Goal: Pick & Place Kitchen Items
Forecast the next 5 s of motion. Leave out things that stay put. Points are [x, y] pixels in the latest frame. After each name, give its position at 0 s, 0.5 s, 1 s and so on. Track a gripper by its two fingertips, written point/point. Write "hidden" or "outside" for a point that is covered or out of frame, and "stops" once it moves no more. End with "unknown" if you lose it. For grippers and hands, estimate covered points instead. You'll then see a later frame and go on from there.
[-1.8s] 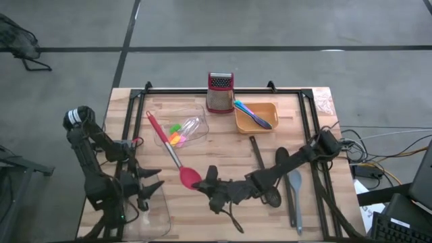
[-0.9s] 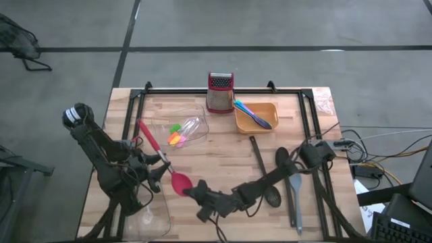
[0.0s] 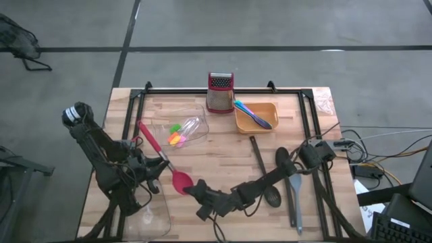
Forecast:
red spoon: [167, 161] [166, 161] [163, 180] [153, 199] [153, 202] [155, 201] [155, 197] stops
robot's left gripper: [167, 157]/[168, 160] [166, 157]/[168, 160] [163, 172]/[164, 174] [155, 193]/[155, 196] [153, 197]/[153, 200] [153, 197]/[154, 202] [149, 189]/[151, 200] [152, 178]/[152, 191] [157, 164]/[160, 177] [167, 164]/[171, 177] [193, 183]/[191, 198]
robot's right gripper: [185, 193]/[185, 193] [187, 191]/[185, 189] [192, 185]/[191, 181] [197, 180]/[196, 177] [197, 179]/[196, 176] [197, 178]/[196, 175] [197, 178]/[196, 174] [198, 176]/[197, 172] [202, 180]/[201, 177] [226, 175]/[226, 173] [244, 172]/[244, 170]

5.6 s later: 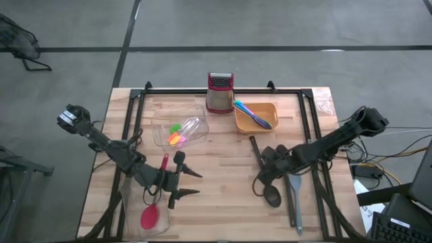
black slotted spoon: [265, 176] [266, 176] [265, 172] [263, 171] [262, 173] [262, 173] [262, 172] [262, 170] [246, 165] [233, 166] [223, 169]
robot's left gripper: [202, 175]/[200, 190] [201, 176]/[199, 190] [201, 176]/[199, 190] [201, 176]/[199, 190] [201, 176]/[199, 190] [201, 176]/[198, 190] [201, 176]/[198, 190] [201, 176]/[198, 190] [201, 172]/[200, 187] [201, 171]/[200, 185] [205, 165]/[204, 180]
robot's right gripper: [261, 168]/[264, 163] [260, 169]/[265, 163] [258, 168]/[260, 164] [256, 166]/[256, 166] [255, 170]/[256, 169] [256, 171]/[257, 171] [257, 169]/[257, 168] [259, 168]/[259, 168] [244, 164]/[244, 163] [233, 159]/[233, 158] [220, 170]/[220, 169]

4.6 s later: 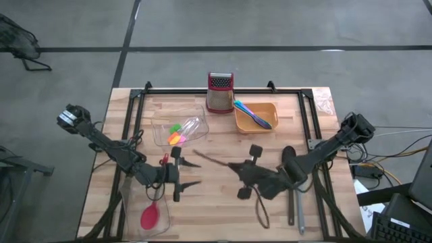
black slotted spoon: [231, 167] [221, 170] [213, 169] [210, 166] [209, 166] [208, 168] [194, 172] [173, 178] [152, 184] [148, 198] [149, 198]
robot's left gripper: [201, 167]/[201, 181] [206, 161]/[205, 177] [207, 159]/[206, 174] [207, 160]/[207, 169] [207, 165]/[207, 166] [208, 165]/[208, 167] [199, 163]/[199, 164] [175, 163]/[175, 164] [154, 171]/[153, 172] [153, 186]/[153, 186] [153, 186]/[153, 187]
robot's right gripper: [230, 162]/[231, 161] [219, 169]/[219, 169] [214, 167]/[214, 167] [211, 164]/[212, 163] [211, 165]/[211, 164] [212, 169]/[213, 165] [214, 174]/[215, 165] stops

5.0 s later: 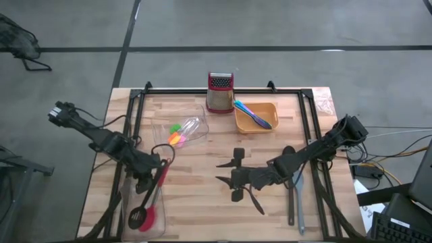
robot's left gripper: [153, 186]/[153, 187] [154, 182]/[155, 186] [154, 182]/[154, 188] [175, 173]/[172, 181] [200, 181]/[196, 191] [203, 182]/[200, 192] [207, 186]/[204, 196] stops
robot's right gripper: [216, 176]/[217, 167] [217, 177]/[218, 167] [217, 176]/[218, 167] [219, 176]/[219, 167] [228, 174]/[229, 167] [246, 182]/[249, 175] [280, 183]/[286, 177] [288, 188]/[293, 184] [285, 192]/[288, 189] [286, 190]/[289, 188] [284, 188]/[290, 184]

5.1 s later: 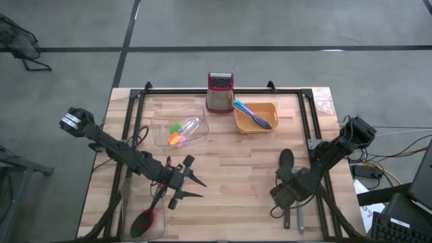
black solid spoon: [287, 184] [286, 184] [284, 184] [271, 183] [254, 182] [243, 187] [233, 186] [229, 184] [226, 181] [214, 173] [188, 164]
robot's left gripper: [207, 186]/[203, 196] [206, 186]/[203, 196] [207, 186]/[203, 196] [207, 186]/[203, 196] [205, 189]/[202, 198] [208, 186]/[205, 196] [219, 177]/[218, 187] [227, 174]/[226, 184] [227, 179]/[227, 181] [218, 175]/[218, 177] [193, 165]/[193, 166]
robot's right gripper: [284, 188]/[291, 183] [284, 189]/[291, 184] [284, 185]/[285, 184] [270, 180]/[270, 179] [247, 172]/[247, 172] [232, 180]/[232, 179] [223, 182]/[223, 181] [220, 180]/[221, 179] [220, 179]/[220, 179] [219, 185]/[220, 180] [221, 190]/[222, 179]

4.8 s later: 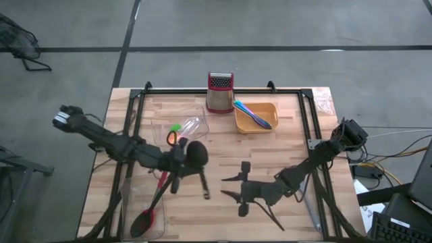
black solid spoon: [200, 165] [169, 164] [157, 173] [149, 184] stops
robot's left gripper: [205, 169]/[205, 170] [174, 166]/[174, 168] [159, 174]/[159, 175] [150, 183]/[150, 185] [149, 183]/[150, 185] [146, 181]/[149, 188] [141, 186]/[141, 195] [171, 182]/[168, 195] [194, 190]/[192, 204] [202, 193]/[200, 206] [201, 193]/[200, 206]
robot's right gripper: [220, 189]/[221, 179] [221, 190]/[222, 179] [221, 189]/[222, 179] [221, 188]/[222, 180] [221, 186]/[222, 180] [221, 186]/[222, 181] [224, 184]/[224, 181] [242, 181]/[243, 177] [263, 195]/[266, 189] [291, 193]/[295, 189] [301, 193]/[305, 189]

